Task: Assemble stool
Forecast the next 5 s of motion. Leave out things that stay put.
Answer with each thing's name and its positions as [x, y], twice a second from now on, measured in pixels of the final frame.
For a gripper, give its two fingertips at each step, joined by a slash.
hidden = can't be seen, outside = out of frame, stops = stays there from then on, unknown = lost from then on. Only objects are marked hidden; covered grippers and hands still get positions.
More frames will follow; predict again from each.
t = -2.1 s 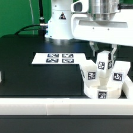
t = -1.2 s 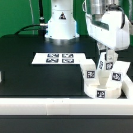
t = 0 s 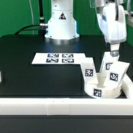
white stool leg: [89, 71] [89, 71] [89, 71] [89, 71] [89, 71] [89, 71] [89, 71] [89, 71] [89, 71] [88, 71] [86, 71]
white stool leg: [116, 75] [116, 75] [116, 75] [116, 75] [116, 75] [116, 75] [116, 75] [116, 75] [116, 75] [115, 75] [113, 75]
gripper: [110, 49]/[114, 55] [107, 48]/[119, 54] [103, 48]/[124, 51] [104, 49]/[128, 50] [104, 51]/[128, 49] [105, 53]/[123, 48] [106, 54]/[114, 49] [104, 59]/[109, 52] [103, 60]/[107, 56] [101, 60]/[107, 57] [99, 59]/[109, 58]

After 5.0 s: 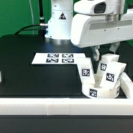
white stool leg: [86, 71] [84, 70] [85, 69] [85, 67] [86, 66] [88, 66] [89, 65] [90, 65] stops
white stool leg: [113, 75] [108, 76] [106, 75] [103, 75] [102, 75] [103, 74] [103, 74] [102, 73] [101, 73] stops
round white stool seat: [101, 87] [98, 87] [98, 87] [98, 86] [98, 86] [99, 86] [100, 85] stops
gripper: [99, 59]/[109, 58] [98, 59]/[110, 59] [99, 59]/[112, 59] [103, 58]/[114, 60] [107, 58]/[115, 61] [109, 58]/[114, 62] [114, 58]/[113, 62] [115, 58]/[112, 62] [114, 53]/[113, 59] [110, 50]/[118, 55] [104, 49]/[124, 50]

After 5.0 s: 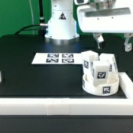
white stool leg: [108, 67] [108, 67] [108, 67] [108, 67] [108, 67] [108, 67] [108, 67] [108, 67] [108, 66] [107, 66] [105, 66]
white stool leg: [90, 64] [90, 64] [90, 64] [90, 64] [90, 64] [90, 64] [90, 64] [90, 64] [90, 64] [88, 64] [86, 64]
white stool leg: [101, 73] [101, 73] [101, 73] [101, 73] [101, 73] [101, 73] [101, 73] [101, 73] [99, 73] [96, 73] [92, 73]
round white stool seat: [101, 84] [101, 84] [101, 84] [101, 84] [101, 84] [101, 84] [101, 84] [101, 84] [100, 84] [98, 84] [95, 84]
gripper: [104, 49]/[124, 50] [102, 50]/[128, 49] [104, 51]/[129, 49] [105, 53]/[126, 48] [106, 55]/[119, 49] [108, 56]/[119, 50] [108, 59]/[118, 53] [107, 59]/[118, 54] [109, 59]/[114, 56] [105, 58]/[112, 55] [103, 58]/[113, 56]

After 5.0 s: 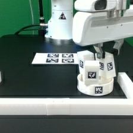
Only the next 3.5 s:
white stool leg: [105, 66] [108, 67] [109, 67] [111, 67] [114, 68] [117, 68] [119, 68] [119, 69]
white stool leg: [86, 64] [89, 64] [89, 63] [91, 63] [94, 63] [96, 63] [98, 62] [101, 60]
white stool leg: [92, 73] [95, 73] [95, 72] [95, 72] [95, 72] [97, 72] [97, 71] [95, 69]
round white stool seat: [95, 84] [97, 84] [97, 84] [98, 84] [100, 83] [102, 83] [103, 82] [102, 80]
gripper: [103, 58]/[113, 56] [104, 59]/[116, 58] [104, 58]/[117, 58] [105, 57]/[117, 59] [108, 57]/[118, 60] [113, 58]/[118, 60] [116, 57]/[117, 61] [119, 57]/[116, 61]

